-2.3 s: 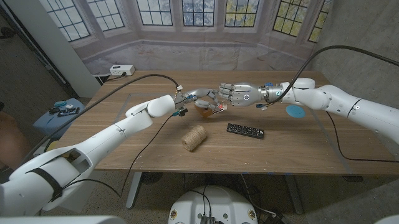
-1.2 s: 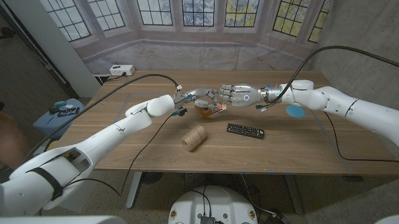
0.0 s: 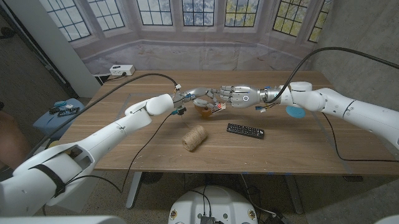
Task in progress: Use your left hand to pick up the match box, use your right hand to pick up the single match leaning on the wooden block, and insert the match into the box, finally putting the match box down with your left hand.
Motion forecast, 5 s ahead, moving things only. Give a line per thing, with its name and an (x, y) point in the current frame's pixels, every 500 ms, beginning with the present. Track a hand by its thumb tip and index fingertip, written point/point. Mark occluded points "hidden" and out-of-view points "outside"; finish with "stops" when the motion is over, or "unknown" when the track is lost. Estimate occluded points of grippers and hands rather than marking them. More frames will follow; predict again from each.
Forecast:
right robot hand: (224, 102)/(220, 100) (223, 102)/(219, 100) (221, 102)/(218, 100) (220, 103)/(216, 100) (219, 102)/(215, 100) (218, 102)/(214, 100) (219, 101)/(214, 99) (220, 100)/(215, 96) (222, 97)/(217, 92) (223, 93)/(218, 88) (224, 88)/(219, 82)

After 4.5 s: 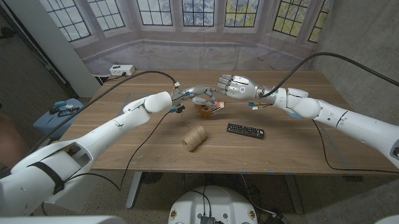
red and white match box: (217, 106) (214, 106) (211, 106) (208, 106) (206, 106) (203, 107) (199, 108) (196, 110) (192, 111) (186, 111) (181, 111)
left robot hand: (212, 105)/(215, 101) (209, 105)/(213, 101) (207, 105)/(210, 101) (204, 104)/(207, 101) (201, 104)/(204, 101) (198, 105)/(201, 101) (194, 106)/(198, 103) (191, 108)/(195, 104) (187, 110)/(191, 106) (181, 110)/(185, 106) (176, 110)/(178, 106)
right robot hand: (223, 93)/(218, 88) (224, 88)/(219, 82) (226, 82)/(221, 75) (227, 78)/(223, 69) (228, 75)/(224, 63) (227, 72)/(226, 65) (226, 69)/(226, 63) (226, 65)/(228, 60) (229, 62)/(231, 57) (232, 61)/(234, 57) (236, 59)/(237, 57)

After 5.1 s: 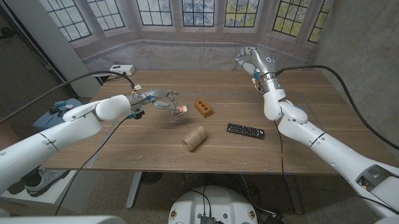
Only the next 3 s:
red and white match box: (180, 111) (176, 110) (173, 113) (170, 119) (173, 121) stops
left robot hand: (175, 110)/(177, 106) (171, 109)/(174, 105) (167, 108)/(170, 105) (161, 108)/(165, 106) (160, 108)/(163, 107) (160, 106)/(164, 105) (164, 102)/(168, 99)
right robot hand: (237, 59)/(238, 57) (238, 63)/(239, 60) (241, 64)/(241, 61) (244, 64)/(243, 62) (247, 63)/(245, 60) (249, 62)/(248, 59) (252, 63)/(250, 59)

